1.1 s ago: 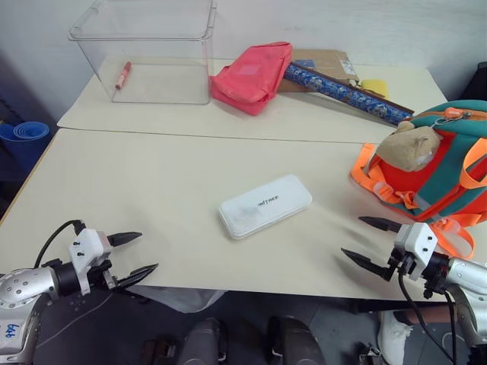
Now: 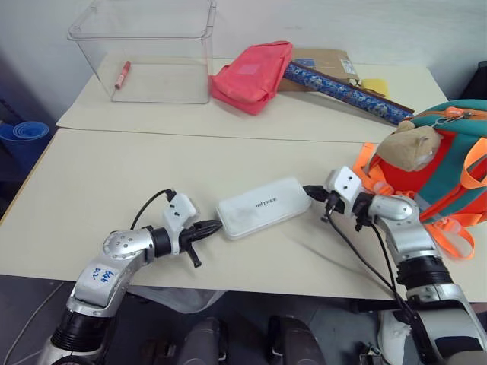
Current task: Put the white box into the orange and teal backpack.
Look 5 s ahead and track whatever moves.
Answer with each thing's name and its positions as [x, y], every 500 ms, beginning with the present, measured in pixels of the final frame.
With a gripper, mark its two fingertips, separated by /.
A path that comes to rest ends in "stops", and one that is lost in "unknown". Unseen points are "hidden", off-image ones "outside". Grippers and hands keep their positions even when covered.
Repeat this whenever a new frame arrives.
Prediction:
white box: [264, 208] [268, 219] [270, 227] [264, 223] [262, 218] [260, 219] [245, 217] [221, 209] [189, 191] [214, 174] [278, 178]
orange and teal backpack: [445, 164] [445, 164] [446, 165] [451, 167] [451, 167] [448, 165] [428, 168] [399, 173] [368, 190] [370, 202] [373, 200]
beige plush zipper charm: [409, 147] [409, 147] [410, 147] [416, 149] [416, 149] [412, 148] [380, 149] [331, 152] [294, 182] [310, 212] [308, 218]
left gripper: [222, 222]/[222, 225] [213, 222]/[211, 224] [212, 222]/[208, 226] [243, 212]/[236, 224] [251, 217]/[246, 223] [244, 225]/[240, 220] [227, 226]/[225, 215] [207, 217]/[205, 208] [179, 200]/[177, 192] [199, 186]/[197, 177] [262, 190]/[260, 179]
right gripper: [303, 187]/[304, 189] [320, 213]/[320, 215] [329, 230]/[329, 232] [315, 226]/[315, 228] [325, 232]/[322, 239] [427, 240]/[398, 253] [433, 233]/[404, 240] [347, 220]/[343, 217] [314, 240]/[322, 231] [340, 253]/[347, 244] [337, 248]/[344, 240]

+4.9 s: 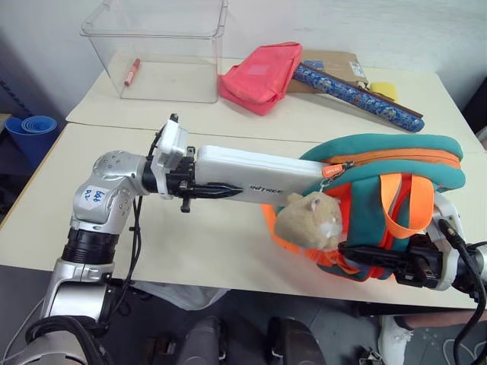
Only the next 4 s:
white box: [262, 176] [344, 182] [342, 189] hidden hidden hidden hidden hidden hidden
orange and teal backpack: [373, 202] [373, 196] [361, 193] [366, 190] [364, 186] [356, 190] [356, 193] [369, 188] [382, 183]
beige plush zipper charm: [308, 221] [308, 210] [291, 206] [302, 202] [323, 198] [270, 186] [254, 196] [265, 201] [276, 205]
left gripper: [243, 189]/[241, 178] [335, 195]/[336, 181] [293, 192]/[298, 153] [256, 215]/[261, 170] [310, 214]/[312, 182] [261, 194]/[263, 176] [247, 200]/[248, 189] [258, 205]/[257, 194] [269, 211]/[266, 198]
right gripper: [338, 249]/[345, 240] [335, 244]/[342, 236] [329, 235]/[336, 228] [326, 228]/[334, 222] [325, 226]/[333, 220] [328, 228]/[335, 222] [333, 228]/[340, 222] [342, 219]/[349, 214] [352, 209]/[359, 205]

